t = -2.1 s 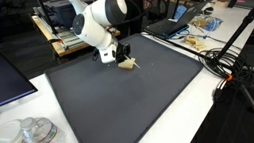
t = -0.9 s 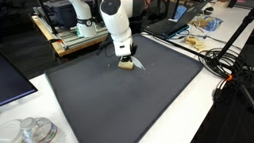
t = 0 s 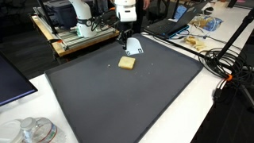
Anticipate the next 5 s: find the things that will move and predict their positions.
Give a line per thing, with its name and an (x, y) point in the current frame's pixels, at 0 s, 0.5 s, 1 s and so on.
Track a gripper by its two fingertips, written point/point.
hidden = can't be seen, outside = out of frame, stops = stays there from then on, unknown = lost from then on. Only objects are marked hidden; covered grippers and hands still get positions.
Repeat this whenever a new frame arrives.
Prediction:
white scraper with markers: (134, 46) (132, 39) (132, 39) (129, 39) (127, 45) (127, 52) (127, 54) (127, 55) (128, 56) stops
gripper: (125, 49)/(125, 49) (122, 43)/(122, 43) (122, 43)/(122, 42) (119, 42)/(119, 41) (118, 48)/(118, 47) (118, 54)/(118, 53) (119, 56)/(119, 55) (120, 57)/(120, 57) stops

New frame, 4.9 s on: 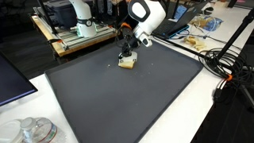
slice of bread: (127, 62) (127, 62) (127, 62) (128, 62) (129, 62) (130, 62) (131, 62) (133, 62) (134, 61) (136, 61) (139, 62)
white scraper with markers: (128, 57) (128, 57) (129, 58) (130, 57) (131, 57) (132, 57) (133, 56) (135, 56) (138, 56) (142, 55) (145, 54)
gripper: (120, 59)/(120, 58) (120, 59)/(120, 58) (120, 59)/(120, 59) (120, 59)/(120, 59) (122, 59)/(122, 58) (124, 58)/(123, 58) (125, 58)/(125, 58) (127, 58)/(127, 57) (130, 57)/(130, 57) (133, 57)/(133, 57) (137, 57)/(137, 56)

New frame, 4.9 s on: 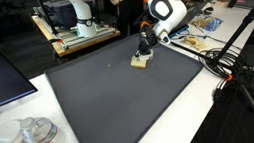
white scraper with markers: (144, 55) (148, 52) (156, 46) (160, 42) (161, 42) (161, 42) (163, 42) (162, 44) (161, 45) (161, 46) (159, 47)
gripper: (136, 57)/(136, 57) (138, 54)/(138, 54) (146, 49)/(146, 49) (151, 48)/(150, 48) (150, 48)/(150, 48) (152, 48)/(152, 48) (155, 47)/(154, 47) (153, 49)/(153, 48) (152, 50)/(152, 49) (153, 50)/(153, 50) (150, 52)/(150, 52)

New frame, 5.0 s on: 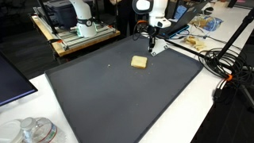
white scraper with markers: (159, 47) (157, 44) (156, 42) (155, 41) (155, 41) (152, 43) (146, 47) (140, 51) (142, 53) (148, 57) (153, 57)
gripper: (150, 52)/(150, 52) (148, 50)/(148, 50) (148, 49)/(149, 48) (148, 49)/(148, 48) (149, 48)/(149, 48) (146, 50)/(146, 49) (140, 53)/(141, 53) (135, 56)/(135, 55) (135, 57)/(136, 57) (139, 60)/(139, 60) (144, 60)/(144, 59)

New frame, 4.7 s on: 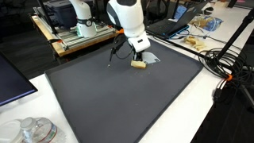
white scraper with markers: (150, 58) (154, 57) (158, 55) (161, 54) (157, 50) (147, 48) (139, 49) (135, 53) (135, 55) (134, 57) (134, 58)
gripper: (140, 61)/(141, 60) (146, 59)/(146, 59) (149, 59)/(149, 58) (150, 57)/(150, 56) (146, 53)/(146, 53) (137, 50)/(137, 50) (129, 50)/(129, 50) (126, 54)/(126, 53) (126, 55)/(126, 55) (126, 54)/(126, 54) (125, 57)/(125, 57)

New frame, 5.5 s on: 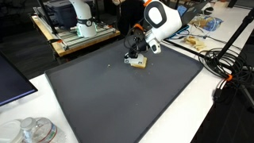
slice of bread: (139, 62) (139, 62) (139, 62) (139, 62) (138, 62) (137, 62) (136, 62) (134, 62) (129, 61) stops
white scraper with markers: (134, 59) (135, 59) (134, 60) (133, 60) (132, 60) (129, 59) (126, 59) (121, 59) (116, 58) stops
gripper: (125, 58)/(125, 58) (125, 58)/(125, 57) (125, 58)/(125, 58) (124, 59)/(124, 58) (123, 58)/(123, 58) (121, 58)/(121, 58) (117, 58)/(117, 58) (112, 57)/(112, 57) (106, 55)/(107, 55) stops

